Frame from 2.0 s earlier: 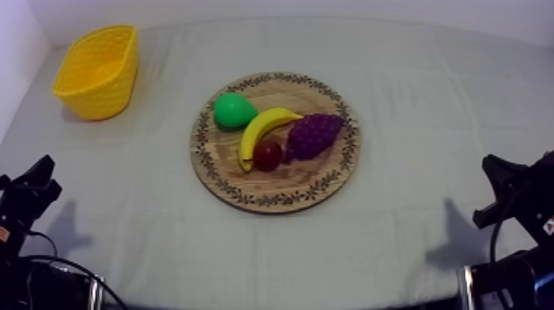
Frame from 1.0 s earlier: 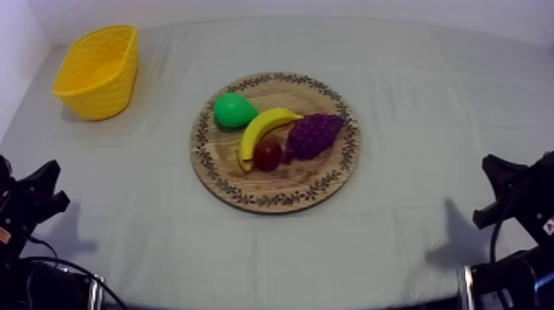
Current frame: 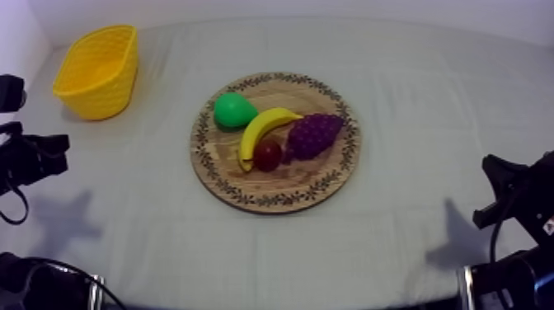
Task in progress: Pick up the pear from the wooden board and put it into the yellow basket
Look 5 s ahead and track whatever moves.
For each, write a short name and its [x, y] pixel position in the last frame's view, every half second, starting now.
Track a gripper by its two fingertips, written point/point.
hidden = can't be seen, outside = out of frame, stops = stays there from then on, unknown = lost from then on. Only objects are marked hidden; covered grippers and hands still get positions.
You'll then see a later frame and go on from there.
robot's left gripper: [65, 147]/[65, 147] [81, 120]/[81, 120] [114, 95]/[114, 95] [167, 80]/[167, 80] [205, 63]/[205, 63] [209, 74]/[209, 74] [204, 52]/[204, 52] [198, 45]/[210, 70] [197, 60]/[217, 96] [206, 89]/[226, 124] [219, 97]/[238, 131]

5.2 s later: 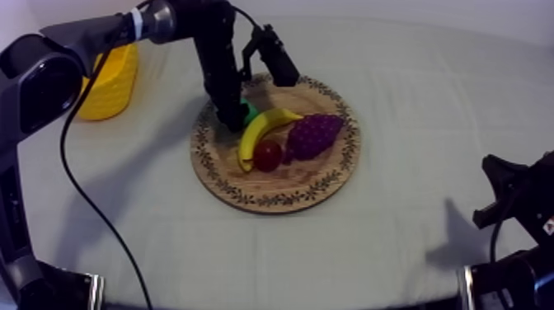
green pear: [236, 111] [239, 110] [246, 97] [227, 62] [208, 26] [161, 14] [97, 18] [48, 20] [61, 19] [82, 42] [96, 70]
robot's left gripper: [220, 102]/[239, 134] [224, 106]/[239, 131] [225, 96]/[241, 122] [217, 49]/[236, 80] [192, 30]/[214, 61] [128, 13]/[153, 34] [51, 25]/[77, 34] [31, 36]/[59, 35] [45, 36]/[75, 28] [68, 60]/[96, 55] [81, 81]/[109, 75]

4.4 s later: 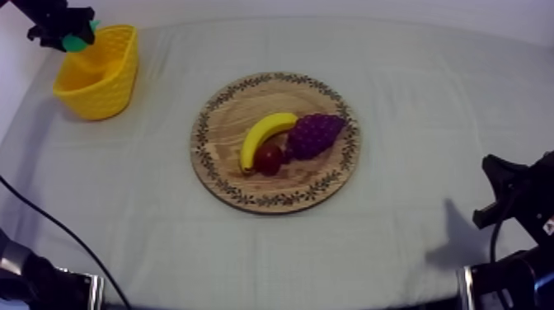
green pear: [79, 36] [93, 65] [104, 80] [110, 76] stops
robot's left gripper: [64, 53]/[92, 48] [80, 80]/[107, 75] [78, 83]/[113, 75] [73, 69]/[107, 63] [63, 43]/[79, 39] [46, 35]/[53, 34] [34, 68]/[34, 68] [40, 130]/[40, 130] [52, 165]/[52, 165] stops

